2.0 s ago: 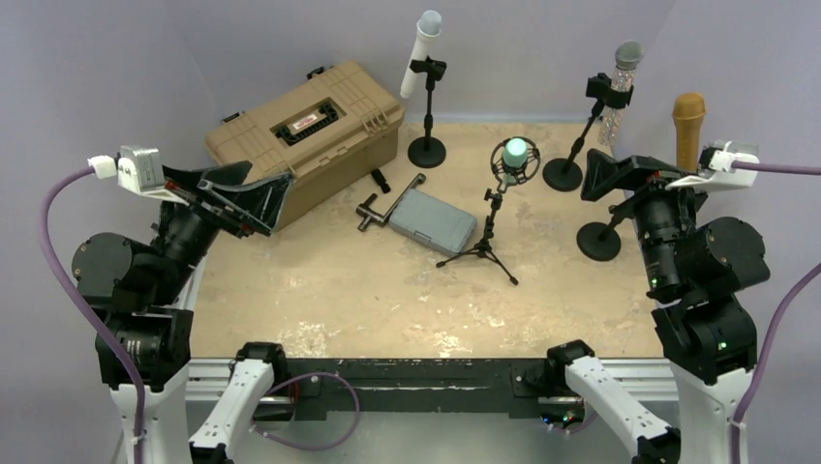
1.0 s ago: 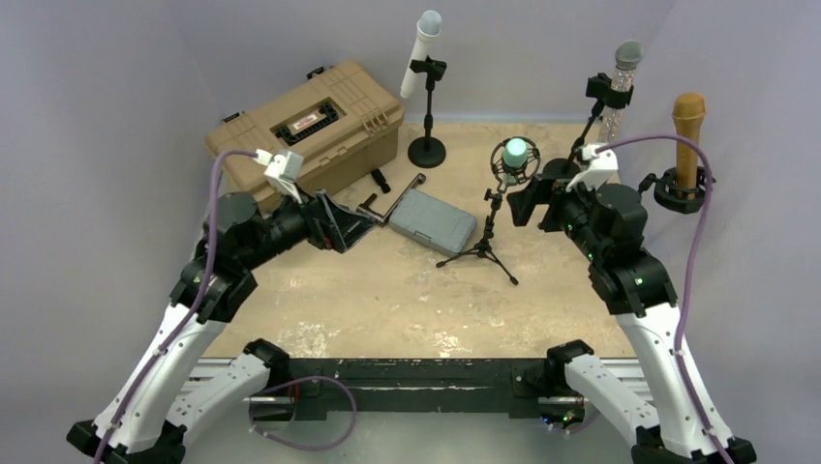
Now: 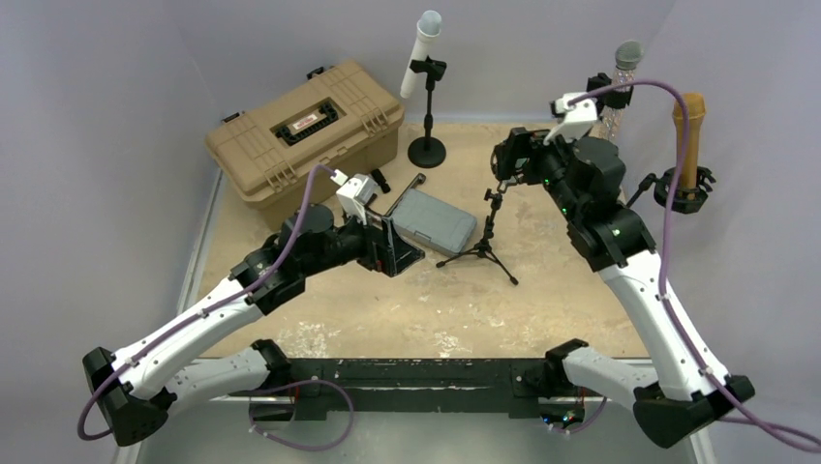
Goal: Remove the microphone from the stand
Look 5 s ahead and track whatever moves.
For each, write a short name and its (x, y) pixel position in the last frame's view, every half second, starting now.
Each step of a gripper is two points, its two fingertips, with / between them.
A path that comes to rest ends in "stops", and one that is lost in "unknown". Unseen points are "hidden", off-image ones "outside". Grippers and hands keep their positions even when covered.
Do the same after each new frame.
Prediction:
mint green microphone: hidden hidden hidden hidden (550, 117) (487, 146) (405, 239) (392, 250) (386, 257) (374, 260) (354, 270)
robot's left gripper: (394, 238)/(423, 252) (389, 240)/(419, 253) (386, 240)/(416, 253) (385, 240)/(416, 252) (386, 240)/(417, 252) (350, 231)/(386, 237) (336, 242)/(372, 248) (370, 252)/(393, 264) (384, 257)/(396, 264) (371, 252)/(383, 258) (340, 267)/(354, 268)
robot's right gripper: (497, 146)/(539, 140) (493, 149)/(528, 146) (507, 148)/(527, 146) (520, 121)/(542, 120) (563, 99)/(587, 99) (483, 123)/(501, 117) (407, 213)/(419, 207) (396, 220)/(406, 214) (391, 226)/(401, 220) (382, 225)/(407, 214) (408, 207)/(439, 198)

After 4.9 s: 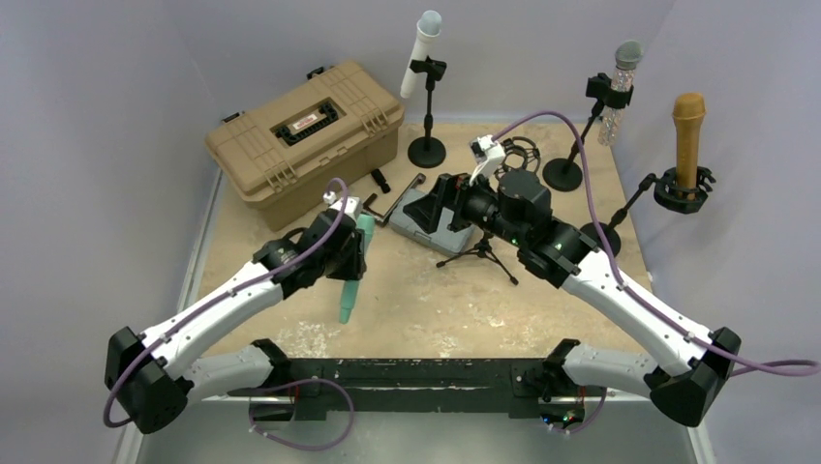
mint green microphone: (355, 267) (343, 300) (354, 308) (357, 309) (360, 308) (363, 308) (367, 306) stops
robot's left gripper: (349, 265)/(363, 267) (335, 296)/(349, 295) (348, 307)/(362, 305) (346, 307)/(367, 304) (343, 296)/(371, 293) (351, 266)/(377, 268) (348, 220)/(370, 242) (349, 230)/(371, 252) stops
robot's right gripper: (404, 207)/(435, 198) (412, 213)/(444, 205) (417, 209)/(450, 201) (424, 211)/(460, 203) (466, 214)/(505, 211) (483, 233)/(515, 240) (478, 232)/(492, 239) (479, 234)/(484, 238) (479, 233)/(484, 237) (487, 230)/(492, 232) (485, 228)/(491, 230)

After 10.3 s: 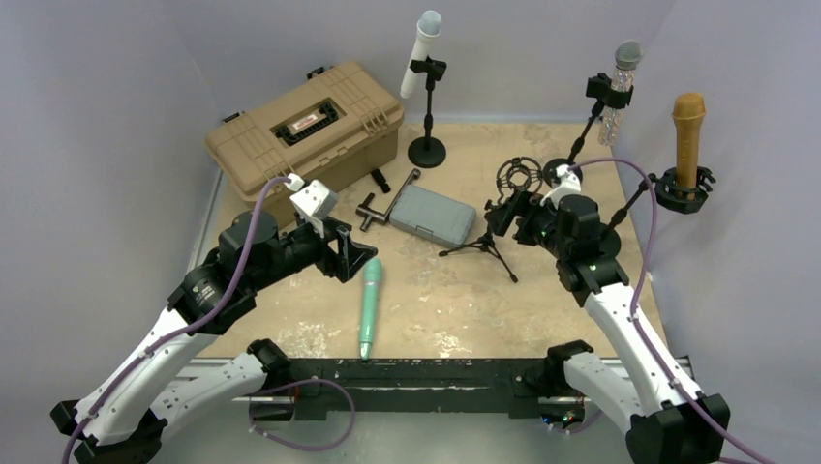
gold microphone: (688, 142) (688, 142) (688, 142) (688, 142) (688, 142) (688, 142) (688, 141) (690, 138) (699, 132) (684, 93) (544, 159)
robot's left gripper: (352, 227)/(375, 248) (339, 224)/(364, 244) (334, 222)/(360, 241) (334, 226)/(359, 247) (335, 228)/(359, 249) (348, 231)/(370, 253) (354, 233)/(375, 254) (360, 233)/(381, 253) (361, 233)/(382, 253) (361, 233)/(383, 252) (338, 224)/(365, 239)
robot's right gripper: (486, 214)/(515, 220) (485, 159)/(518, 159) (533, 130)/(575, 136) (612, 131)/(659, 146) (645, 132)/(688, 148) (675, 148)/(712, 164) (678, 145)/(711, 158) (684, 143)/(697, 148) (696, 139)/(710, 145) (681, 100)/(700, 106) (498, 110)/(512, 109)

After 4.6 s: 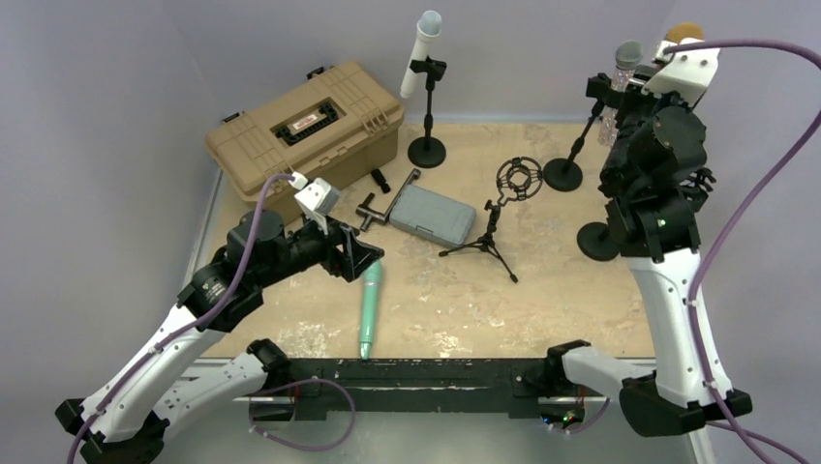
gold microphone: (677, 79) (492, 190) (372, 272) (384, 299) (391, 306) (392, 306) (398, 305) stops
robot's left gripper: (359, 231)/(382, 249) (319, 220)/(348, 232) (291, 216)/(323, 222) (287, 216)/(318, 222) (287, 216)/(318, 221) (287, 216)/(318, 222) (287, 216)/(318, 222) (300, 208)/(333, 216) (318, 191)/(350, 203) (321, 199)/(352, 214) (334, 208)/(363, 227)
robot's right gripper: (655, 81)/(675, 86) (423, 160)/(435, 158) (367, 270)/(378, 271) (379, 292)/(390, 295) (385, 302)/(397, 304) (384, 302)/(397, 304) (383, 291)/(405, 293) (386, 243)/(412, 241) (516, 153)/(548, 161) (597, 140)/(625, 150) (604, 169)/(629, 174)

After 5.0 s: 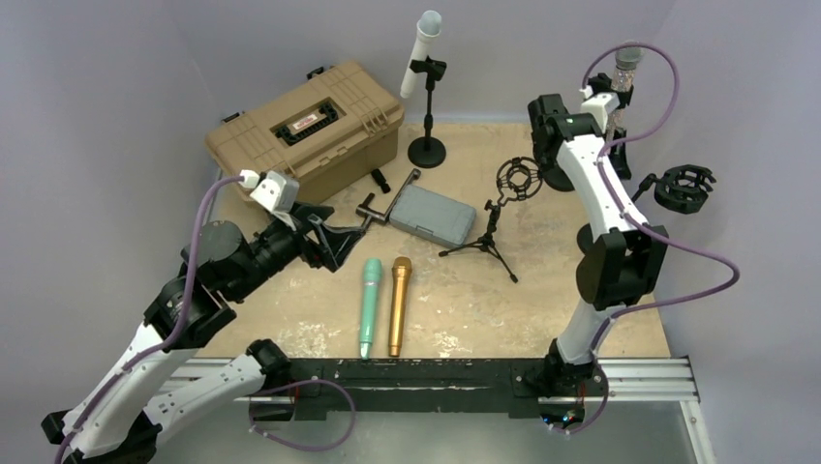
black round-base stand with shock mount: (644, 209) (644, 209) (646, 214) (649, 222) (646, 220) (636, 228) stops
robot's left gripper: (335, 208)/(364, 227) (345, 209)/(375, 226) (347, 209)/(378, 225) (347, 209)/(377, 225) (347, 210)/(378, 226) (348, 210)/(378, 227) (346, 210)/(376, 227) (346, 212)/(376, 229) (349, 213)/(377, 232) (351, 213)/(380, 231) (367, 214)/(397, 233)
robot's right gripper: (605, 170)/(632, 174) (626, 157)/(658, 166) (632, 167)/(663, 176) (640, 180)/(668, 190) (634, 178)/(661, 187) (618, 196)/(644, 202) (605, 145)/(644, 162) (602, 69)/(642, 87) (600, 57)/(638, 71) (614, 66)/(639, 74) (616, 67)/(632, 71)

